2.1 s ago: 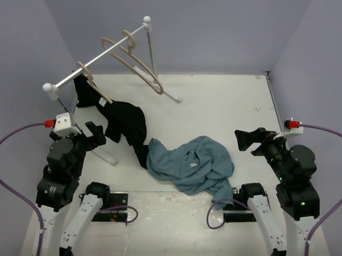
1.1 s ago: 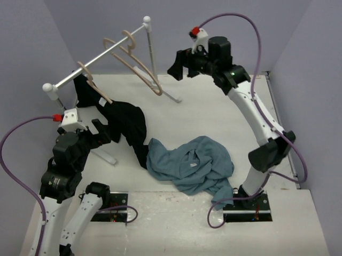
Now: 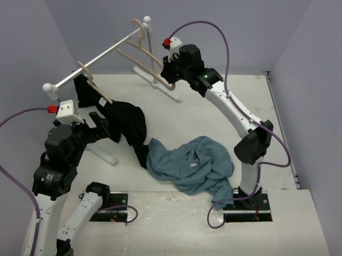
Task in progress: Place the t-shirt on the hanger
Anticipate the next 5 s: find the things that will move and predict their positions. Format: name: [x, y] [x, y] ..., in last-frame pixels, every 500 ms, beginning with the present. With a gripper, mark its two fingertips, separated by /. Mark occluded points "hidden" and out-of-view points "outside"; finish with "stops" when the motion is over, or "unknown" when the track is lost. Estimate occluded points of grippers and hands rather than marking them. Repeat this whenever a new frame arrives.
beige hanger: [144, 57] [199, 85] [240, 99] [251, 112] [246, 115] [237, 118] [232, 119] [228, 121] [217, 125] [198, 137] [194, 145]
robot's left gripper: [85, 124]/[107, 120] [111, 105]/[131, 108] [172, 131]/[186, 139] [171, 158]/[180, 164] [175, 164]/[175, 164] [166, 141]/[166, 141] [164, 134]/[175, 138] [165, 142]/[172, 145] [165, 135]/[165, 135] [158, 128]/[158, 128] [156, 130]/[156, 130]
robot's right gripper: [162, 74]/[163, 74] [199, 98]/[199, 97] [258, 128]/[259, 128] [256, 135]/[257, 136] [250, 136]/[251, 136] [244, 138]/[245, 138] [242, 139]/[243, 139] [238, 141]/[239, 141] [229, 145]/[230, 145] [229, 153]/[229, 152] [227, 155]/[227, 154]

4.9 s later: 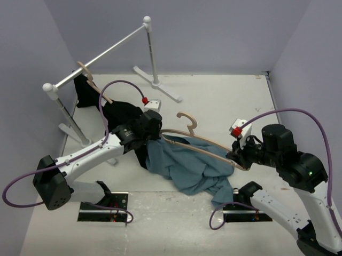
beige hanger: [198, 144] [186, 148] [189, 135] [224, 126] [214, 136] [209, 137] [194, 139] [186, 125] [223, 111] [210, 123] [199, 123]
blue t-shirt: [190, 164] [190, 165] [181, 159] [186, 133] [184, 144] [184, 145] [183, 146] [176, 147] [193, 113] [190, 123] [188, 126]
robot's left gripper: [157, 130]/[157, 130] [158, 131]/[158, 131] [162, 127]/[162, 127] [168, 100]/[168, 100] [167, 98]/[167, 98] [166, 99]/[166, 99] [166, 103]/[166, 103] [173, 110]/[173, 110] [177, 80]/[177, 80] [174, 80]/[174, 80] [185, 100]/[185, 100]
robot's right gripper: [227, 155]/[227, 154] [219, 157]/[220, 157] [220, 150]/[221, 149] [248, 156]/[249, 155] [244, 162]/[245, 161] [235, 160]/[236, 159] [225, 159]/[225, 158] [216, 138]/[216, 138] [237, 142]/[238, 142] [232, 151]/[233, 150] [225, 145]/[225, 145]

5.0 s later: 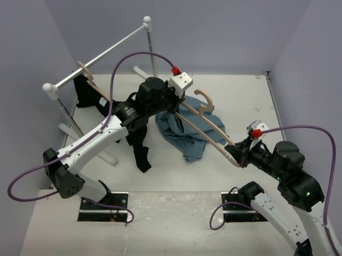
beige hanger: [199, 123] [186, 110] [176, 102] [178, 98] [188, 96] [190, 99] [184, 108] [182, 115] [182, 115] [182, 95] [187, 97]
blue t-shirt: [188, 126] [180, 119] [170, 114] [168, 109] [176, 107] [176, 111] [171, 118] [165, 124] [165, 126] [168, 121] [168, 122]
robot's left gripper: [185, 99]/[185, 99] [188, 106]/[188, 106] [190, 106]/[190, 106] [183, 95]/[183, 95] [174, 90]/[174, 90] [169, 86]/[189, 100] [160, 66]/[173, 90] [171, 88]/[173, 107] [172, 109]/[172, 109] [173, 95]/[173, 95] [178, 97]/[178, 98]
robot's right gripper: [226, 146]/[226, 145] [213, 133]/[213, 133] [203, 125]/[204, 124] [207, 123]/[208, 123] [216, 120]/[217, 119] [212, 123]/[213, 123] [213, 126]/[214, 125] [215, 128]/[216, 127] [217, 124]/[217, 123] [245, 103]/[264, 105] [195, 122]/[203, 122]

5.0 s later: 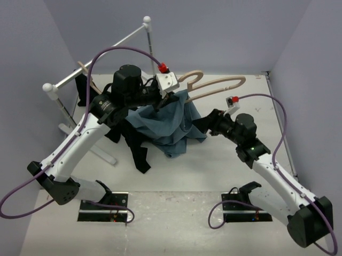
beige hanger: [187, 98] [190, 102] [191, 107] [194, 107] [199, 104] [204, 111] [208, 117] [214, 120] [219, 122] stops
blue t-shirt: [168, 122] [175, 121] [181, 124] [186, 123] [191, 121] [198, 126] [205, 132] [210, 135] [215, 138] stops
robot's left gripper: [178, 97]/[178, 98] [179, 98]/[179, 98] [180, 110]/[180, 110] [183, 111]/[183, 112] [194, 104]/[194, 105] [198, 103]/[198, 104] [197, 117]/[197, 118] [198, 101]/[198, 118] [165, 85]/[181, 102] [190, 110]/[192, 112] [181, 100]/[181, 100]
robot's right gripper: [193, 121]/[202, 122] [195, 121]/[195, 121] [246, 98]/[246, 98] [251, 96]/[251, 96] [211, 105]/[211, 105] [221, 106]/[239, 105] [205, 105]/[217, 95] [212, 103]/[213, 103] [232, 94]/[233, 93] [231, 94]/[231, 93] [232, 99]/[233, 99]

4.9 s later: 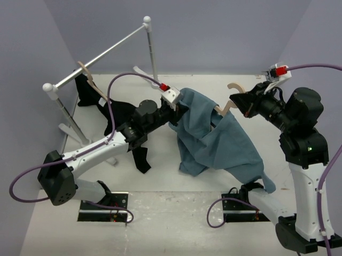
beige hanger: [220, 122] [219, 127] [218, 130] [218, 131] [220, 132] [230, 130] [237, 129] [231, 130] [226, 135] [222, 135] [221, 132]
blue t-shirt: [216, 139] [211, 137] [208, 137] [211, 142] [216, 147] [225, 149] [233, 151] [232, 153] [228, 156] [226, 156] [224, 153]
robot's left gripper: [187, 107]/[187, 107] [163, 64]/[163, 64] [152, 75]/[162, 74] [172, 78]/[182, 89] [181, 102]/[181, 104] [184, 110]/[184, 111] [200, 116]/[199, 118] [204, 119]/[203, 121] [212, 110]/[209, 119] [204, 99]/[202, 117] [216, 106]/[213, 118]
robot's right gripper: [232, 95]/[233, 95] [223, 111]/[224, 111] [229, 106]/[230, 105] [232, 104]/[233, 103] [228, 112]/[228, 111] [223, 107]/[224, 106] [220, 105]/[220, 103] [215, 102]/[215, 101] [208, 110]/[209, 110] [209, 107]/[209, 107] [209, 105]/[209, 104]

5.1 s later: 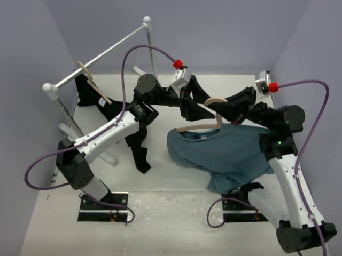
beige hanger: [221, 132] [221, 130] [214, 123] [202, 110] [195, 101] [193, 96] [192, 90] [191, 103] [190, 109] [191, 108] [196, 101]
blue t-shirt: [223, 153] [223, 152] [217, 147] [205, 137] [199, 130] [199, 126] [199, 122] [194, 131] [191, 136] [193, 135] [199, 132]
robot's left gripper: [218, 105]/[216, 116] [223, 116]/[223, 117] [211, 106]/[211, 106] [197, 88]/[197, 88] [197, 88]/[197, 89] [191, 76]/[191, 76] [193, 72]/[193, 73] [193, 90]/[193, 91] [192, 98]/[192, 99] [195, 83]/[189, 100] [147, 39]/[170, 43]
robot's right gripper: [209, 104]/[209, 104] [209, 103]/[209, 102] [223, 97]/[240, 92] [243, 114]/[258, 117] [243, 109]/[244, 109] [260, 108]/[260, 108] [254, 109]/[265, 115] [234, 102]/[248, 90] [219, 119]/[224, 112] [221, 117]/[222, 116] [218, 110]/[218, 109]

